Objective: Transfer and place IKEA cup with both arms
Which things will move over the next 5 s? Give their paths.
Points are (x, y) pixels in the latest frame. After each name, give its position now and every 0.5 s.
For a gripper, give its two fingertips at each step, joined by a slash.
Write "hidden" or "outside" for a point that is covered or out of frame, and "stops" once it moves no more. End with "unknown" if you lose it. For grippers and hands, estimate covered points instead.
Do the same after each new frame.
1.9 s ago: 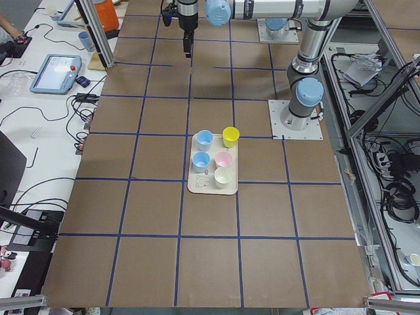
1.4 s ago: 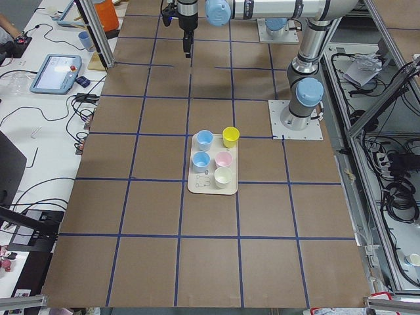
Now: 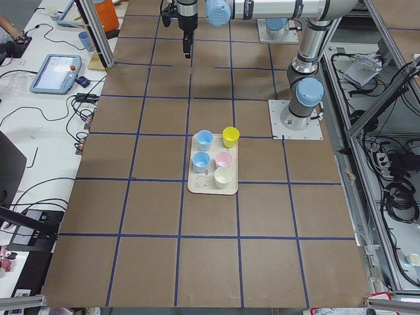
robot's left gripper: (188, 58)/(190, 45) (188, 58)/(190, 45) (188, 58)/(190, 45) (187, 58)/(189, 44) (187, 56)/(189, 42) (185, 43)/(186, 24) (186, 16)/outside (186, 3)/outside outside outside outside

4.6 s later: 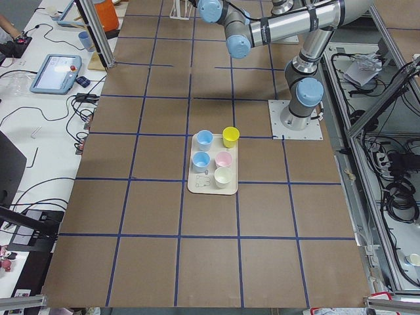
robot's left gripper: outside outside outside outside outside outside outside outside outside outside (182, 26)/(182, 24)

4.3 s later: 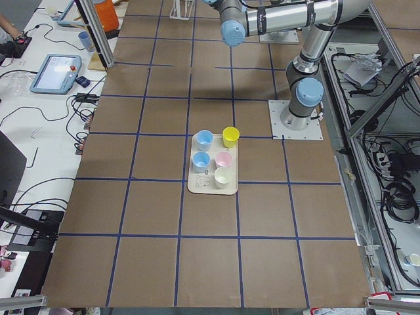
gray plastic cup: hidden hidden (188, 58) (197, 83) (209, 114) (214, 139) (203, 151) (200, 162) (197, 174) (196, 177) (196, 177)
robot's left gripper: outside (182, 9)/(182, 8) (186, 48)/(187, 47) (199, 86)/(199, 85) (216, 118)/(217, 117) (220, 136)/(221, 134) (207, 149)/(208, 148) (200, 166)/(201, 164) (200, 173)/(201, 172) (200, 176)/(202, 172) (197, 177)/(202, 169)

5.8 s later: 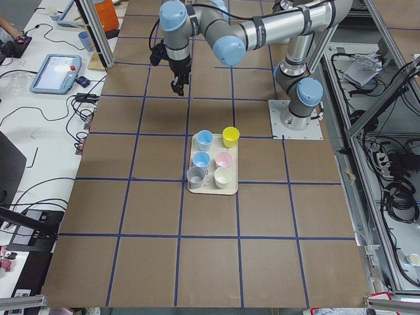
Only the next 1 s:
robot's left gripper: (182, 96)/(186, 86) (194, 50)/(195, 38) (204, 41)/(204, 28)

